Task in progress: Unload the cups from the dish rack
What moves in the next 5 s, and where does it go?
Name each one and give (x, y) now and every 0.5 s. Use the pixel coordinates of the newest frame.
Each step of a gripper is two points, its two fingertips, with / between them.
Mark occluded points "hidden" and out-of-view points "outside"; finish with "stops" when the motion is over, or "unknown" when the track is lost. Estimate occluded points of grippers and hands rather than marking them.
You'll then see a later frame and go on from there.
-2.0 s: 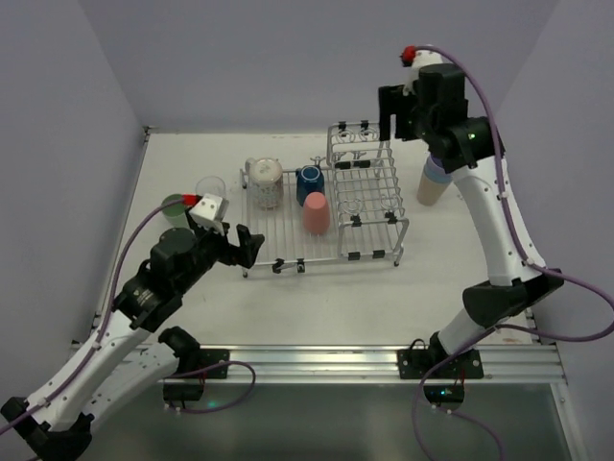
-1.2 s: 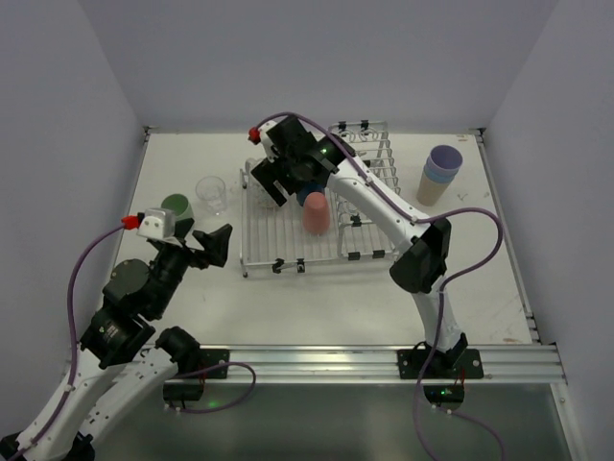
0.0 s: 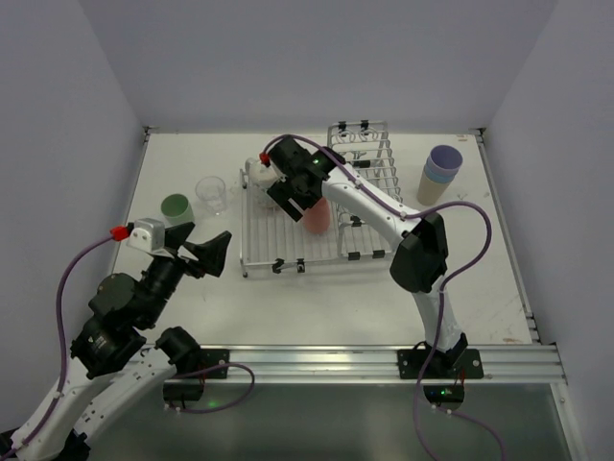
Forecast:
pink plastic cup: (316, 213) (316, 213) (315, 211) (310, 203) (297, 176) (305, 179) (285, 169) (255, 155) (192, 150) (166, 181) (173, 196)
robot's left gripper: (194, 222)/(229, 232) (194, 222)/(229, 232) (194, 223)/(228, 232) (194, 223)/(229, 233) (218, 215)/(248, 229) (266, 191)/(288, 203) (295, 192)/(300, 196) (273, 172)/(274, 172) (201, 141)/(203, 140) (175, 175)/(177, 174) (184, 187)/(185, 186)
robot's right gripper: (301, 214)/(323, 191) (301, 221)/(323, 197) (302, 218)/(319, 200) (299, 206)/(317, 188) (290, 173)/(312, 155) (308, 177)/(322, 166) (307, 192)/(312, 181) (306, 200)/(308, 189) (339, 222)/(351, 199) (342, 251)/(357, 227) (341, 251)/(355, 228)

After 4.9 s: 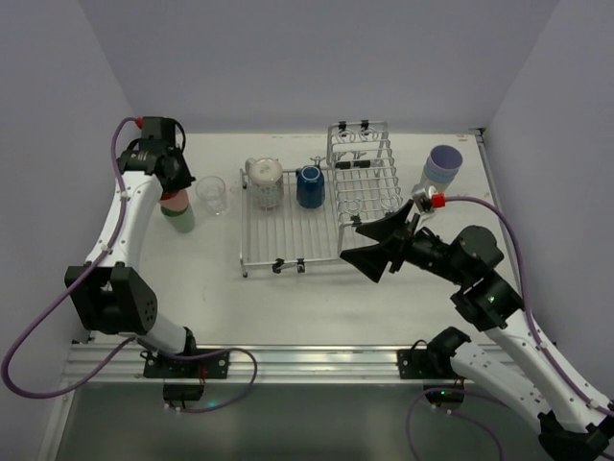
robot's left gripper: (183, 186)/(185, 186) (185, 190)/(187, 190) (183, 190)/(185, 189) (184, 191)/(186, 191) (182, 200)/(184, 200) (180, 201)/(189, 199) (170, 194)/(195, 187) (227, 149)/(261, 149) (248, 169)/(283, 169) (250, 174)/(283, 175) (250, 174)/(283, 175)
robot's right gripper: (341, 251)/(356, 228) (337, 251)/(352, 228) (335, 252)/(350, 230) (333, 254)/(347, 232) (330, 255)/(345, 233) (329, 255)/(344, 233) (328, 255)/(344, 233) (328, 253)/(345, 232) (327, 253)/(344, 231) (324, 255)/(340, 233) (322, 260)/(337, 237)

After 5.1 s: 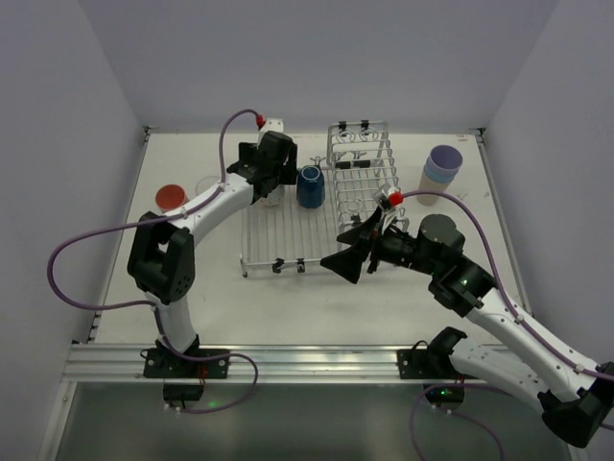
white floral mug: (268, 181) (268, 179) (265, 187) (261, 197) (264, 186) (278, 160) (290, 166) (297, 164) (301, 166) (314, 178) (374, 188)
robot's left gripper: (251, 172)/(284, 173) (254, 166)/(284, 166) (247, 183)/(278, 181) (243, 188)/(275, 186) (241, 184)/(272, 182) (247, 152)/(276, 150) (265, 151)/(285, 151) (267, 148)/(280, 152) (272, 156)/(281, 157) (262, 172)/(281, 178) (235, 179)/(265, 192)
robot's right gripper: (321, 260)/(336, 238) (320, 262)/(335, 239) (319, 262)/(334, 239) (317, 254)/(334, 233) (310, 238)/(327, 220) (303, 210)/(321, 196) (301, 193)/(320, 180) (291, 192)/(302, 178) (291, 181)/(292, 179) (306, 191)/(308, 189) (357, 179)/(361, 177)

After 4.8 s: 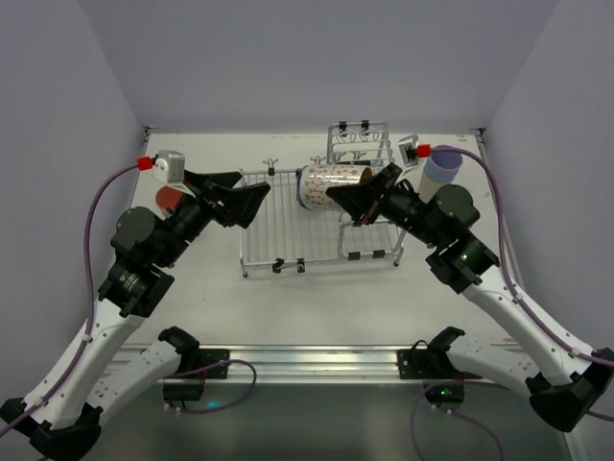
white floral mug: (335, 187) (456, 188) (460, 210) (457, 228) stops
dark blue mug: (310, 186) (310, 186) (310, 186) (310, 186) (310, 186) (310, 186) (310, 186) (310, 187) (307, 188) (294, 188) (272, 173)
robot's left gripper: (240, 173)/(267, 184) (235, 208)/(265, 222) (236, 216)/(266, 234) (234, 217)/(265, 233) (233, 217)/(265, 232) (243, 221)/(274, 231) (278, 207)/(308, 212) (296, 177)/(326, 185) (301, 174)/(322, 180) (282, 170)/(308, 176) (245, 161)/(270, 167)
robot's right gripper: (329, 188)/(332, 186) (446, 180)/(452, 181) (451, 198)/(455, 200) (441, 216)/(445, 217) (431, 217)/(449, 226) (430, 192)/(460, 208) (395, 207)/(420, 205) (380, 222)/(401, 214) (378, 224)/(398, 215) (374, 220)/(392, 212) (343, 214)/(354, 204)

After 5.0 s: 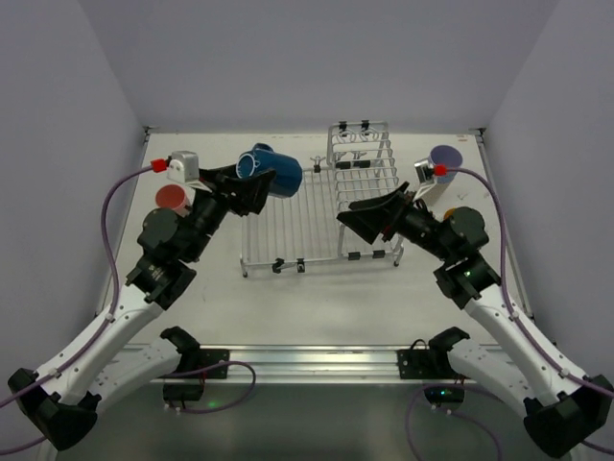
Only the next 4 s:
dark blue mug: (271, 172) (295, 187) (303, 196) (309, 207) (307, 273) (319, 291) hidden (319, 303) (319, 303)
robot's left gripper: (249, 163)/(272, 169) (277, 173)/(291, 183) (282, 179)/(289, 190) (264, 176)/(281, 188) (194, 176)/(231, 182) (189, 200)/(228, 202) (187, 204)/(226, 206) (185, 205)/(224, 207) (187, 200)/(226, 204)
robot's right gripper: (339, 214)/(349, 204) (311, 207)/(320, 194) (307, 198)/(307, 195) (310, 213)/(310, 212) (309, 291)/(310, 289) (313, 306)/(315, 304) (310, 312)/(311, 309) (301, 316)/(312, 301) (304, 281)/(330, 249)

